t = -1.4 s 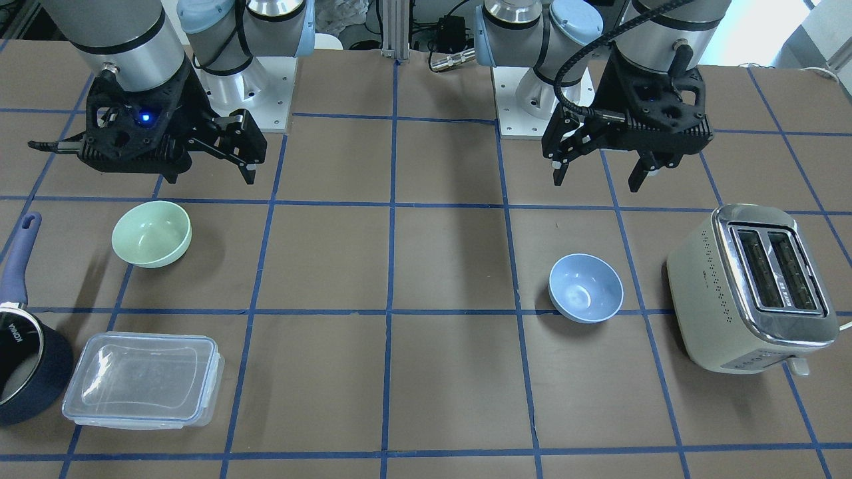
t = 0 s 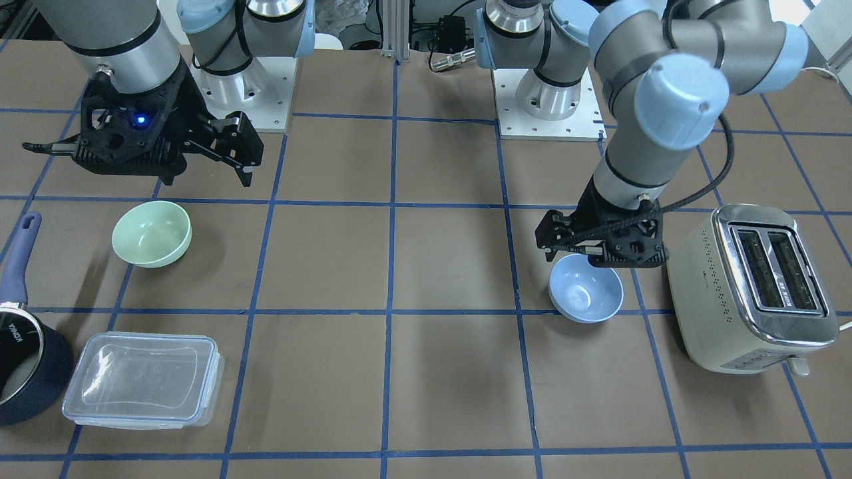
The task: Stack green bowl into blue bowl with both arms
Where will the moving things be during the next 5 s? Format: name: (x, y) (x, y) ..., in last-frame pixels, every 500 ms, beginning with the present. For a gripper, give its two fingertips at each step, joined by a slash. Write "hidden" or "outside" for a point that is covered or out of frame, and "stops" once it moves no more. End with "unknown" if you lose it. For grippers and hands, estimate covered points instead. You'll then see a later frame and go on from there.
blue bowl: (586, 289) (586, 289) (586, 289) (573, 288) (500, 287) (427, 285) (402, 288) (391, 290) stops
robot's left gripper: (606, 254)/(550, 254) (583, 283)/(535, 284) (574, 297)/(532, 299) (551, 294)/(541, 295) (476, 292)/(474, 293) (389, 294)/(387, 294) (363, 298)/(359, 298) (425, 304)/(383, 308) (564, 262)/(505, 259) (593, 187)/(529, 181) (610, 171)/(546, 168)
robot's right gripper: (246, 181)/(176, 180) (247, 181)/(177, 179) (248, 180)/(178, 179) (247, 180)/(177, 179) (245, 182)/(176, 181) (210, 184)/(140, 184) (144, 187)/(80, 188) (121, 210)/(66, 213) (139, 232)/(90, 234) (141, 237)/(112, 238) (127, 242)/(123, 242)

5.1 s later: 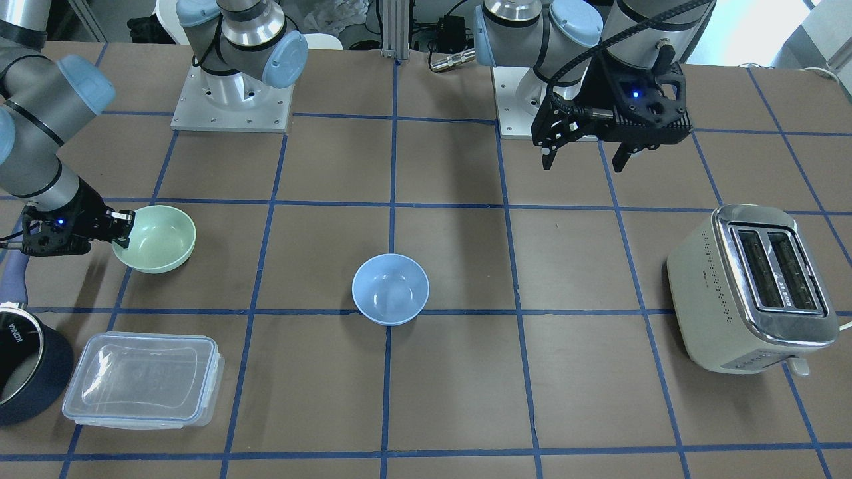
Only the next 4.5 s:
green bowl: (154, 238) (212, 244) (297, 257) (385, 271) (393, 281) stops
robot's right gripper: (127, 243)/(124, 244) (176, 249)/(172, 249) (299, 257)/(296, 257) (359, 270)/(356, 270) (361, 279)/(358, 278) (372, 282)/(336, 281) (330, 248)/(271, 246) (265, 191)/(197, 197) (246, 168)/(177, 174) (241, 167)/(171, 172)

